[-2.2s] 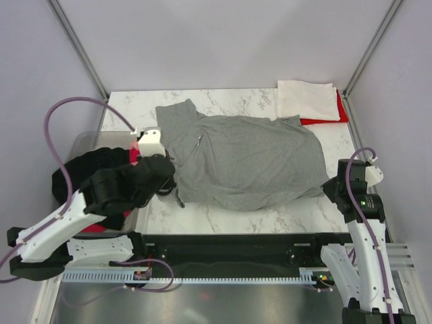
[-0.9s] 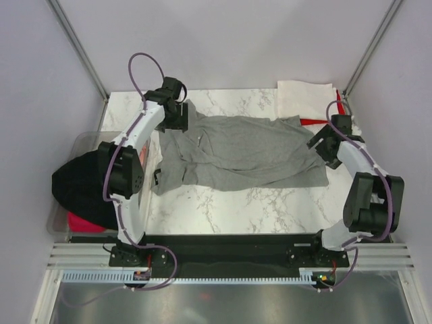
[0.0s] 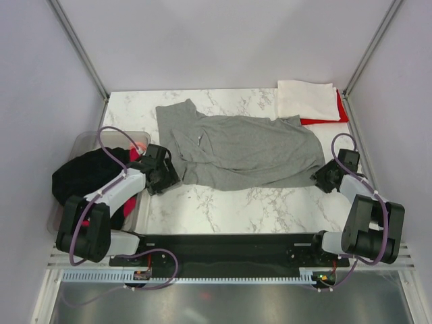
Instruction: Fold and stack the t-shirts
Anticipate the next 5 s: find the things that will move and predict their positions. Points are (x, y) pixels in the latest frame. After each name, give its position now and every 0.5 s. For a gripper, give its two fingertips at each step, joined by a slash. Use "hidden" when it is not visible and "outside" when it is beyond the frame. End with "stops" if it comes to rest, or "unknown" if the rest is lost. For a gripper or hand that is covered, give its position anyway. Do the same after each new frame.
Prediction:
grey t-shirt: (238, 151) (240, 152) (248, 156) (251, 159) (253, 164) stops
robot's left gripper: (161, 190)/(177, 183) (167, 185)/(167, 185) (167, 179)/(167, 179) (161, 178)/(161, 178) (156, 186)/(168, 180) (165, 134)/(177, 128) (173, 124)/(183, 119) (180, 118)/(180, 118) (185, 122)/(185, 122) stops
robot's right gripper: (311, 178)/(317, 184) (321, 181)/(321, 181) (338, 187)/(338, 187) (341, 192)/(341, 192) (343, 185)/(352, 205) (319, 157)/(333, 173) (316, 150)/(333, 164) (318, 137)/(333, 150) (321, 122)/(331, 129) (318, 126)/(325, 130) (322, 128)/(323, 128)

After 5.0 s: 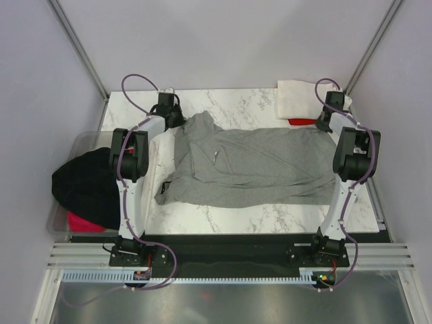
grey t-shirt: (254, 165) (254, 165) (255, 169) (255, 176) (255, 179) (254, 178) (242, 174) (216, 176) (216, 175) (219, 168) (224, 156)
robot's left gripper: (184, 122)/(184, 122) (180, 116)/(180, 116) (169, 128)/(169, 128) (157, 155)/(157, 155) (147, 177)/(156, 170) (177, 177)/(188, 174) (184, 153)/(194, 150) (195, 104)/(211, 101) (154, 123)/(174, 119) (153, 171)/(172, 169) (157, 170)/(175, 168)
robot's right gripper: (322, 128)/(322, 128) (319, 126)/(319, 126) (328, 139)/(328, 139) (339, 157)/(339, 157) (334, 157)/(346, 174) (283, 156)/(300, 165) (248, 178)/(265, 185) (197, 177)/(217, 180) (193, 133)/(211, 136) (205, 124)/(217, 131) (219, 109)/(230, 116)

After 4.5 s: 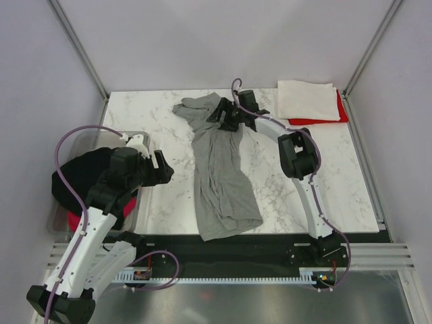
grey t-shirt: (219, 167) (224, 155) (224, 155) (224, 155) (224, 155) (225, 156) (221, 167) (218, 164) (217, 150) (216, 148) (216, 146)
robot's left gripper: (153, 172)/(172, 170) (158, 170)/(176, 169) (179, 194)/(195, 192) (186, 216)/(201, 213) (193, 215)/(206, 211) (204, 212)/(204, 212) (206, 223)/(206, 223) (191, 229)/(191, 229) (182, 175)/(182, 175) (185, 154)/(185, 154) (182, 138)/(191, 134)
robot's right gripper: (209, 121)/(221, 128) (219, 110)/(230, 117) (239, 111)/(255, 118) (257, 205)/(274, 211) (252, 201)/(263, 205) (256, 207)/(256, 207) (256, 217)/(256, 217) (258, 213)/(258, 213) (252, 165)/(252, 165) (247, 149)/(247, 149) (236, 122)/(252, 125)

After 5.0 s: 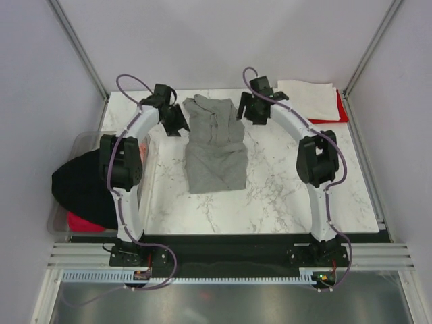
grey t-shirt: (216, 146) (216, 146) (216, 146) (216, 146) (216, 145) (217, 150) (217, 160) (215, 163) (215, 161) (212, 155) (212, 153)
robot's left gripper: (181, 135)/(190, 130) (177, 174)/(186, 169) (180, 199)/(188, 194) (188, 196)/(194, 192) (193, 190)/(193, 190) (186, 172)/(186, 172) (184, 200)/(184, 200) (179, 180)/(179, 180) (180, 154)/(180, 154) (185, 122)/(189, 119) (176, 130)/(185, 124)
robot's right gripper: (238, 119)/(254, 123) (240, 166)/(255, 169) (241, 186)/(251, 189) (241, 186)/(243, 186) (241, 186)/(241, 186) (250, 176)/(250, 176) (250, 201)/(250, 201) (245, 170)/(245, 170) (250, 151)/(250, 151) (234, 123)/(243, 126) (238, 138)/(251, 142)

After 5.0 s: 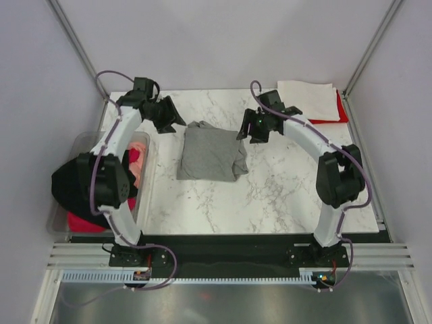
grey t-shirt: (212, 153) (212, 153) (212, 153) (213, 152) (213, 153) (213, 154) (213, 154) (217, 150) (233, 139) (271, 119) (290, 101)
robot's left gripper: (176, 130)/(185, 124) (174, 172)/(182, 168) (179, 168)/(182, 166) (177, 156)/(177, 156) (174, 172)/(179, 170) (166, 170)/(176, 165) (160, 177)/(171, 173) stops
robot's right gripper: (238, 138)/(250, 142) (229, 162)/(236, 164) (229, 164)/(230, 165) (243, 160)/(243, 160) (244, 162)/(252, 162) (244, 148)/(262, 150) (236, 137)/(247, 143) (222, 150)/(222, 150) (241, 120)/(241, 120) (277, 96)/(277, 96) (298, 82)/(298, 82)

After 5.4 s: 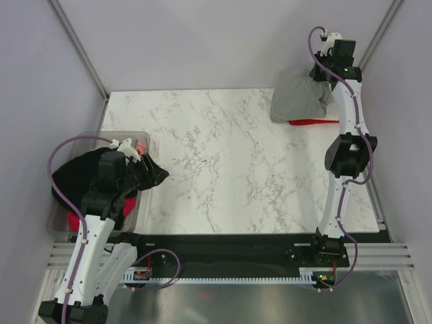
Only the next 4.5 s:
grey t-shirt: (299, 97) (301, 101) (302, 101) (302, 101) (302, 101) (302, 100) (309, 103) stops
robot's left gripper: (158, 175)/(167, 173) (158, 176)/(167, 173) (156, 175)/(166, 173) (154, 175)/(164, 172) (154, 175)/(164, 172) (154, 175)/(164, 172) (154, 175)/(164, 172) (154, 175)/(164, 172) (151, 174)/(161, 171) (149, 174)/(159, 171)
robot's right gripper: (314, 74)/(314, 74) (318, 89)/(337, 92) (333, 71)/(352, 82) (315, 117)/(328, 128) (314, 123)/(324, 131) (321, 118)/(321, 118) (337, 112)/(337, 112) (338, 120)/(348, 130) (348, 105)/(358, 119) (285, 148)/(300, 156)

